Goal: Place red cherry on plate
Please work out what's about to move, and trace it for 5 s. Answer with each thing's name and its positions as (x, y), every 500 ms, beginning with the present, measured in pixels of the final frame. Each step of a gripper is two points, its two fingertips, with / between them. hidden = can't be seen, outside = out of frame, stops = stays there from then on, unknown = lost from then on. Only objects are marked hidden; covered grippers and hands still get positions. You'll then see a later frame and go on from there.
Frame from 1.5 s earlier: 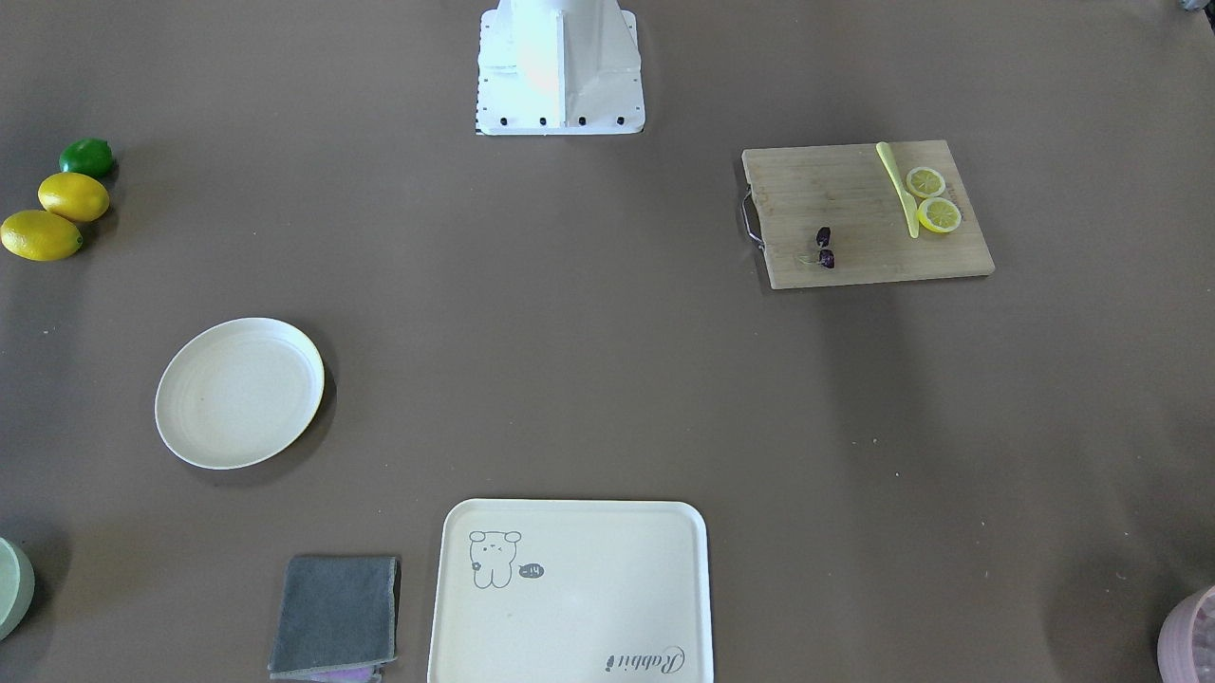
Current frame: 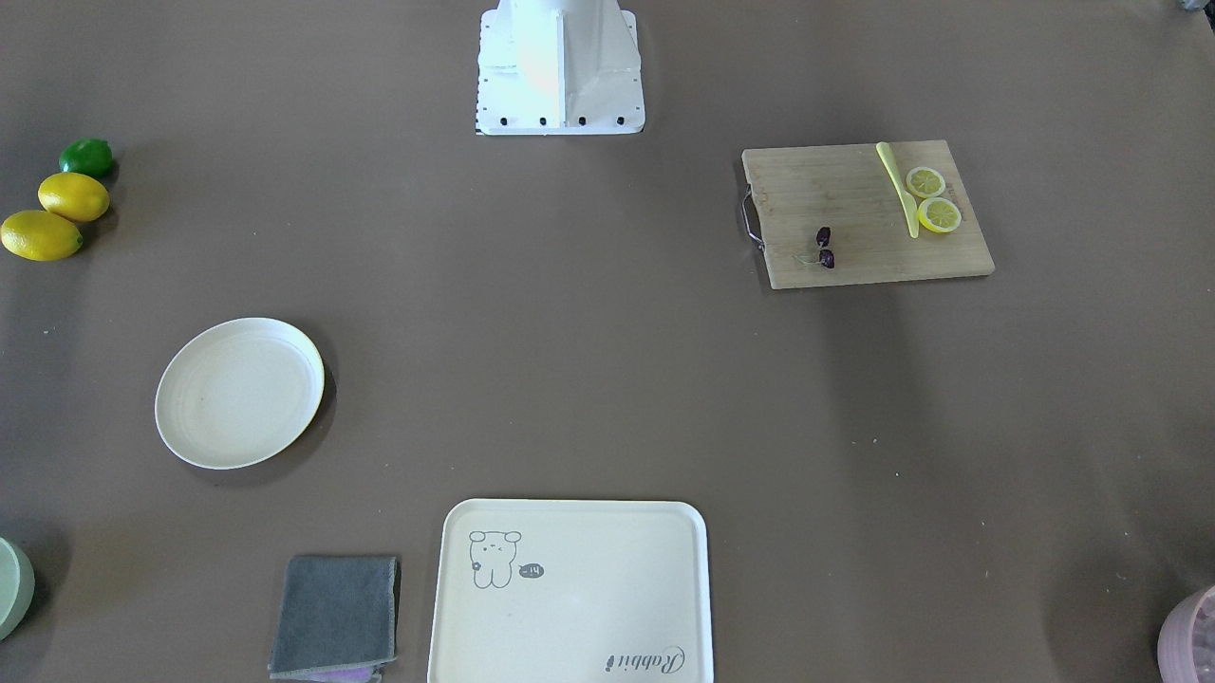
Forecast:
round white plate: (239, 393) (239, 393) (239, 393) (239, 393) (239, 393) (239, 393) (239, 393) (239, 393) (239, 393) (249, 393) (272, 393)
robot's right gripper: outside outside outside outside outside outside (154, 376)/(70, 394) (195, 368)/(121, 387) (211, 370)/(144, 383) (195, 384)/(175, 388) (188, 399)/(184, 400)

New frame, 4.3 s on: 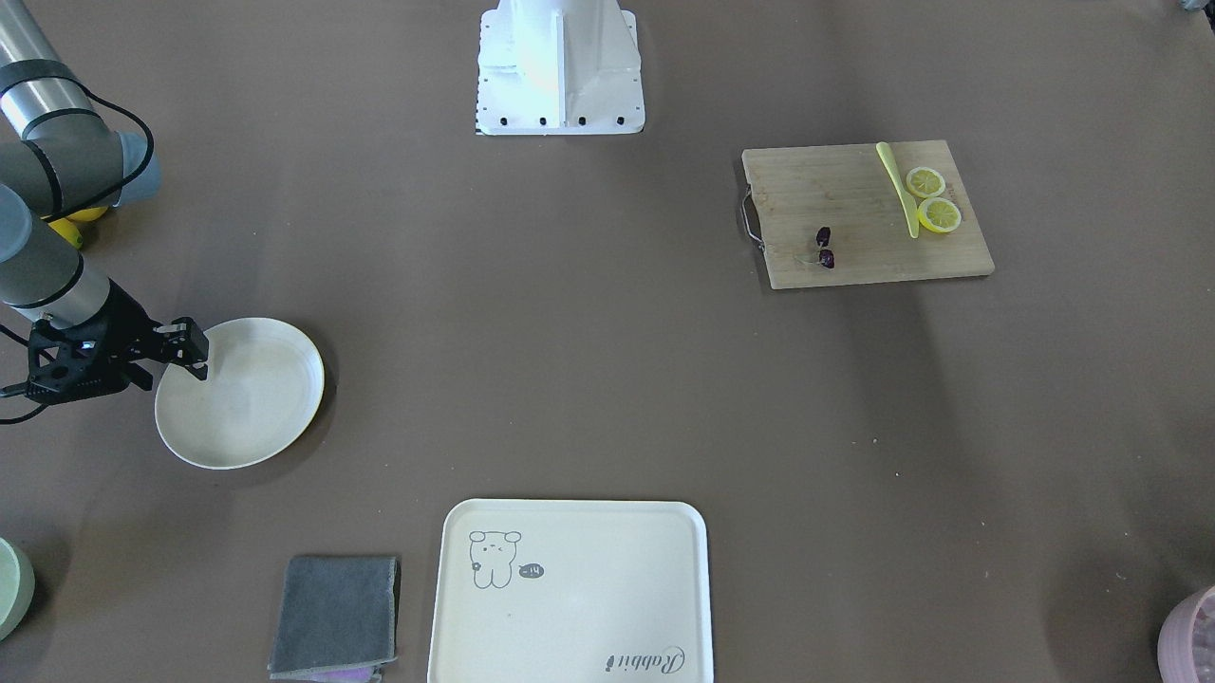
round white plate: (239, 393) (262, 393) (292, 392) (438, 367) (553, 348) (594, 349) stops
robot's left gripper: outside outside outside outside outside outside outside (1186, 292)/(1125, 286) (1035, 266)/(966, 264) (931, 237)/(863, 235) (863, 238)/(803, 232)
robot's right gripper: (205, 376)/(157, 385) (191, 392)/(185, 393) (205, 403)/(200, 404) (377, 379)/(373, 380) (490, 356)/(486, 356) (523, 356)/(520, 357) (534, 356)/(495, 365) (418, 396)/(349, 412) (243, 426)/(167, 446) (166, 428)/(89, 448) (137, 425)/(59, 445)

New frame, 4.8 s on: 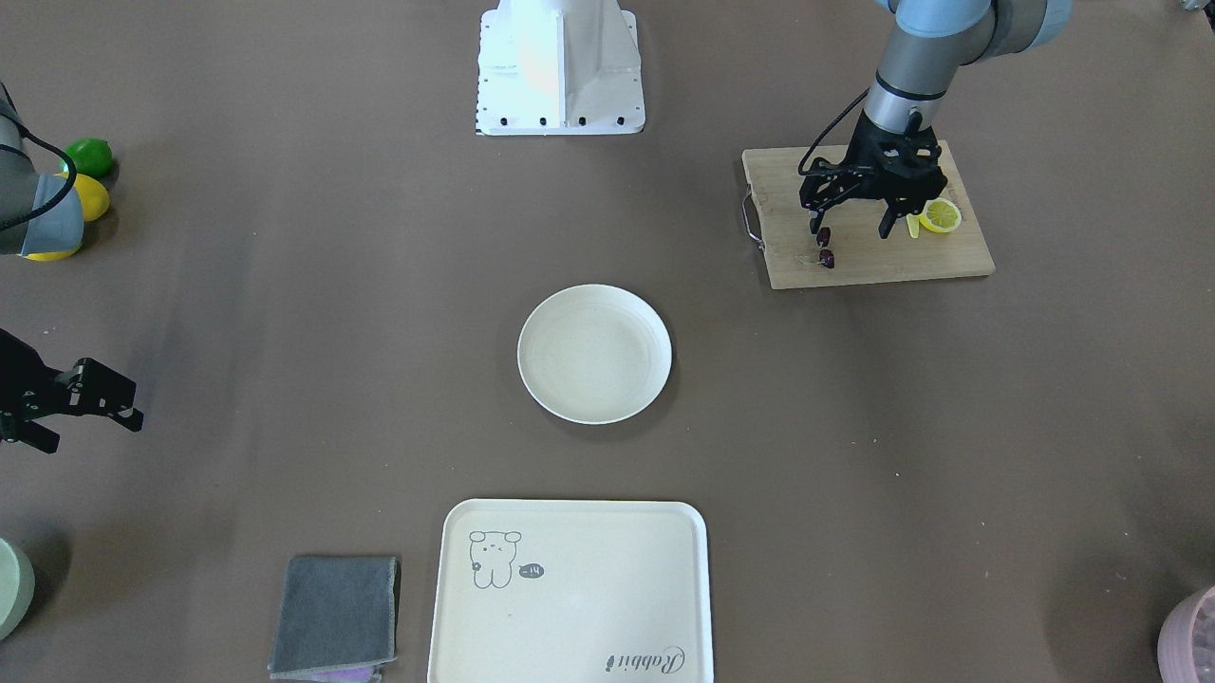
pair of dark red cherries: (824, 249) (824, 249) (824, 249) (824, 249) (823, 249) (822, 249) (793, 272) (755, 304) (695, 326) (597, 327) (581, 341)
robot's left gripper: (878, 235)/(815, 231) (850, 239)/(795, 232) (847, 237)/(805, 232) (835, 238)/(813, 235) (835, 239)/(812, 236) (827, 239)/(814, 238) (837, 245)/(831, 244) (812, 280)/(806, 279) (693, 313)/(687, 312) (589, 318)/(583, 317) (567, 340)/(560, 339)

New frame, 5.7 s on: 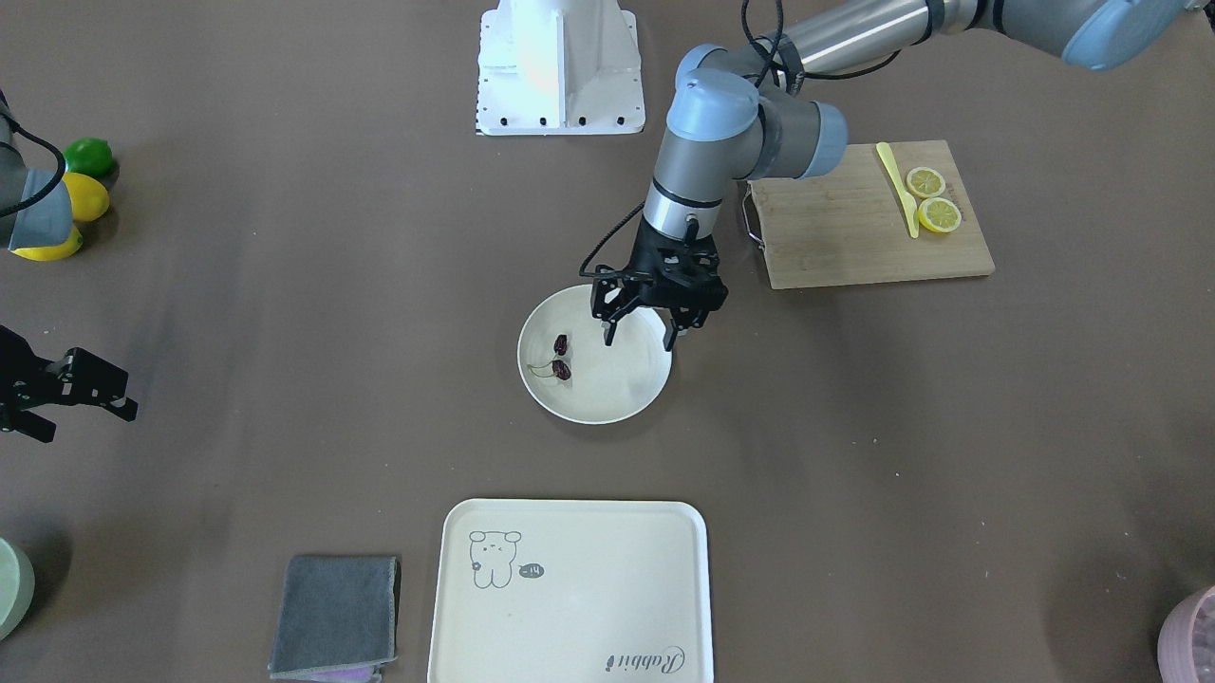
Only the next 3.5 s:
robot's left gripper: (669, 351)/(622, 347) (905, 410)/(828, 408) (1160, 412)/(1081, 427) outside outside outside stops
robot's right gripper: (132, 415)/(55, 435) (51, 415)/outside outside outside outside outside outside outside

